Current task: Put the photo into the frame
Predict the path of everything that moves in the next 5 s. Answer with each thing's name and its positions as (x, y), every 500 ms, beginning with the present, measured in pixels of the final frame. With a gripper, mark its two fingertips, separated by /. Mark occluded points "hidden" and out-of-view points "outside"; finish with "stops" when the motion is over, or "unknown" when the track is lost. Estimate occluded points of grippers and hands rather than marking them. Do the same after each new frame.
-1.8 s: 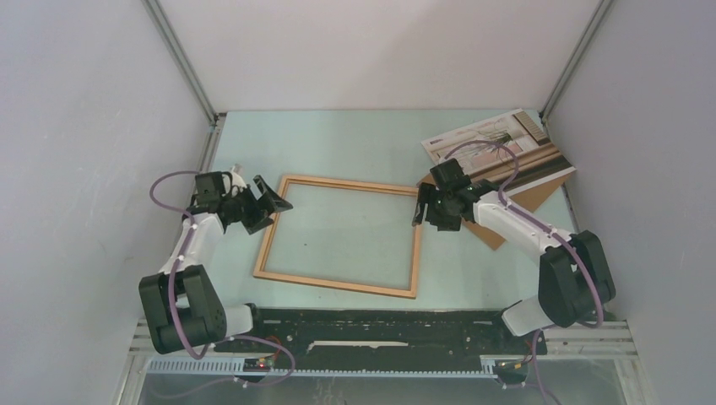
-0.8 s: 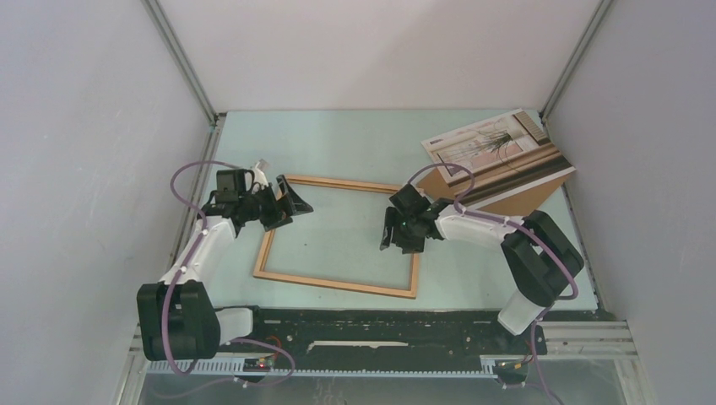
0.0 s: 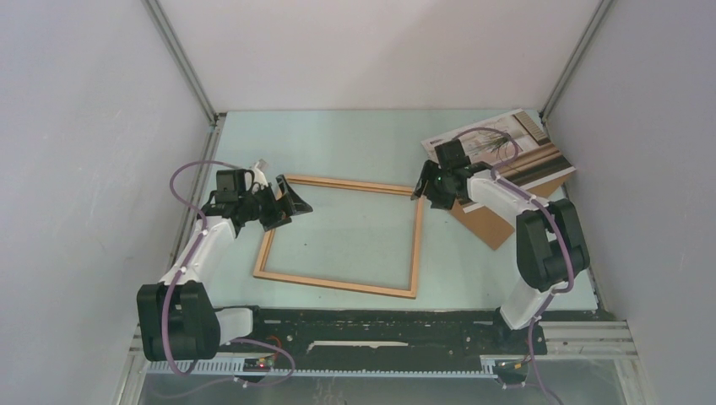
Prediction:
wooden picture frame: (343, 233) (343, 233) (341, 229) (339, 224) (337, 218) stops
robot's left gripper: (291, 220)/(311, 208) (290, 219)/(310, 208) (290, 218)/(310, 207) (290, 217)/(310, 206) (291, 216)/(310, 206) (291, 216)/(310, 206) (291, 216)/(310, 206) (291, 216)/(310, 206) (292, 216)/(311, 206) (295, 216)/(315, 207) (345, 202)/(368, 194)
robot's right gripper: (413, 198)/(431, 206) (415, 233)/(429, 239) (411, 238)/(415, 240) (395, 232)/(409, 242) (441, 207)/(462, 222) (465, 185)/(486, 200) (458, 180)/(477, 193) (446, 193)/(466, 205) (449, 207)/(471, 217) (461, 188)/(482, 199) (452, 186)/(469, 199)

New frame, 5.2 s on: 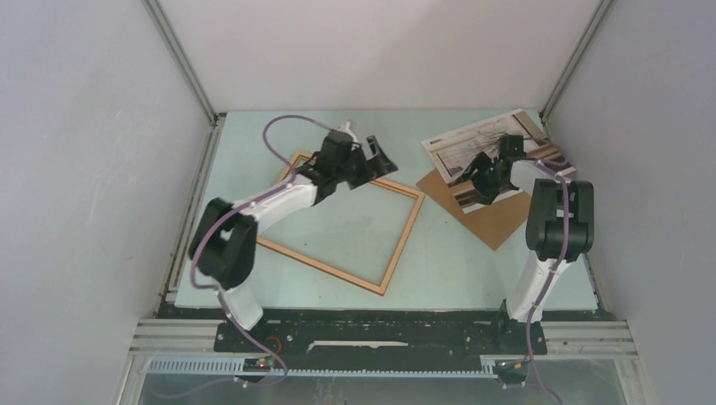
robot's left gripper: (373, 178)/(396, 168) (415, 142)/(434, 125) (424, 155)/(437, 134) (426, 162)/(438, 141) (432, 158)/(442, 138) (440, 147)/(446, 132) (442, 139)/(444, 135) (433, 143)/(433, 143) (410, 91)/(416, 87) (428, 166)/(442, 153) (423, 157)/(436, 141)
robot's right gripper: (454, 185)/(469, 200) (462, 188)/(473, 205) (475, 180)/(488, 197) (472, 183)/(486, 198) (472, 185)/(488, 199) (470, 186)/(487, 199) (473, 187)/(490, 199) (473, 185)/(491, 198) (476, 187)/(495, 201) (470, 185)/(488, 199) (470, 188)/(488, 202)

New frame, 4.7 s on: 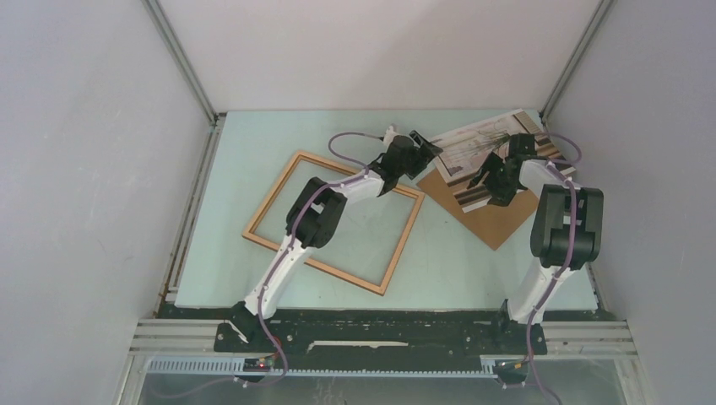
printed photo: (496, 157) (496, 157) (496, 157) (496, 155) (489, 148) (470, 147) (367, 151) (342, 173) (343, 201) (345, 220) (348, 220)
robot's left gripper: (426, 163)/(440, 149) (425, 158)/(438, 142) (435, 156)/(446, 139) (444, 147)/(447, 144) (443, 140)/(443, 140) (435, 116)/(435, 116) (344, 107)/(344, 107) (260, 89)/(260, 89) (386, 180)/(386, 180) (402, 198)/(419, 201) (376, 179)/(399, 179)
robot's right gripper: (470, 187)/(488, 201) (469, 187)/(486, 200) (468, 188)/(486, 200) (468, 188)/(486, 200) (465, 187)/(484, 200) (479, 175)/(500, 189) (485, 188)/(507, 201) (461, 196)/(483, 207) (457, 217)/(473, 231) (450, 221)/(465, 237) (422, 235)/(436, 248)

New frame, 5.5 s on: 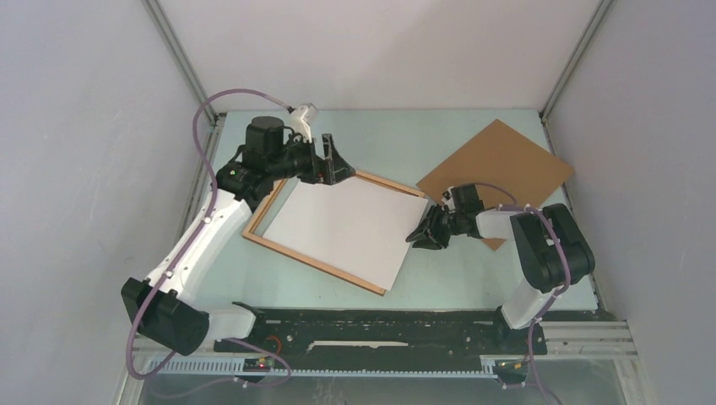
robot's left gripper: (332, 168)/(354, 171) (328, 177)/(349, 179) (328, 176)/(349, 178) (329, 176)/(349, 177) (331, 175)/(351, 177) (332, 177)/(352, 179) (350, 187)/(375, 189) (408, 168)/(436, 169) (422, 175)/(446, 168) (426, 173)/(446, 163) (426, 168)/(443, 158)
robot's right gripper: (407, 239)/(412, 244) (399, 234)/(399, 234) (390, 229)/(390, 230) (384, 223)/(403, 233) (436, 210)/(463, 223) (488, 216)/(504, 240) (485, 222)/(501, 245) (490, 224)/(505, 249) (504, 223)/(513, 248) (491, 214)/(498, 238) (491, 202)/(497, 225)

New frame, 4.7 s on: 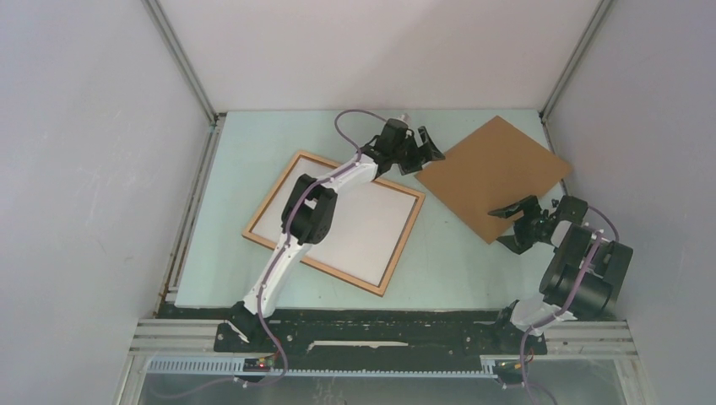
brown backing board: (493, 176) (487, 174) (475, 186) (447, 199) (433, 200) (433, 200) (433, 199) (433, 199) (432, 199) (432, 198) (426, 191)
robot's left gripper: (426, 169)/(445, 158) (420, 172)/(436, 161) (410, 170)/(425, 160) (377, 212)/(396, 205) (366, 228)/(388, 225) (358, 229)/(379, 228) (351, 229)/(370, 230) (371, 225)/(385, 225) stops
robot's right gripper: (489, 212)/(496, 236) (486, 199)/(494, 222) (464, 235)/(475, 257) (455, 245)/(469, 266) (460, 241)/(473, 262) (462, 239)/(472, 260) (459, 236)/(468, 257) (460, 235)/(469, 256) (462, 233)/(470, 254) (458, 224)/(464, 242) (458, 214)/(461, 225)

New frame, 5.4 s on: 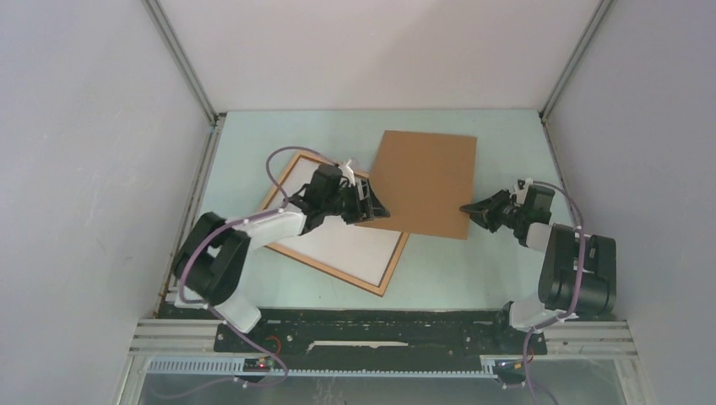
brown backing board: (421, 183) (421, 170) (404, 161) (383, 162) (359, 166) (333, 180) (321, 209) (326, 204) (334, 204) (340, 207) (342, 208)
robot's left gripper: (374, 218)/(389, 214) (327, 194)/(346, 188) (268, 211)/(281, 191) (250, 205)/(263, 182) (250, 207)/(263, 186) (252, 209)/(265, 188) (250, 209)/(262, 188) (246, 211)/(258, 189) (214, 199)/(226, 175) (223, 195)/(233, 172) (237, 193)/(247, 171)
robot's right gripper: (461, 207)/(461, 209) (460, 181)/(460, 181) (442, 154)/(442, 154) (408, 147)/(408, 147) (376, 163)/(376, 163) (352, 201)/(352, 201) (328, 232)/(328, 232) (328, 238)/(328, 238) (343, 250)/(345, 241) (363, 256)/(371, 235) (368, 263)/(387, 239)

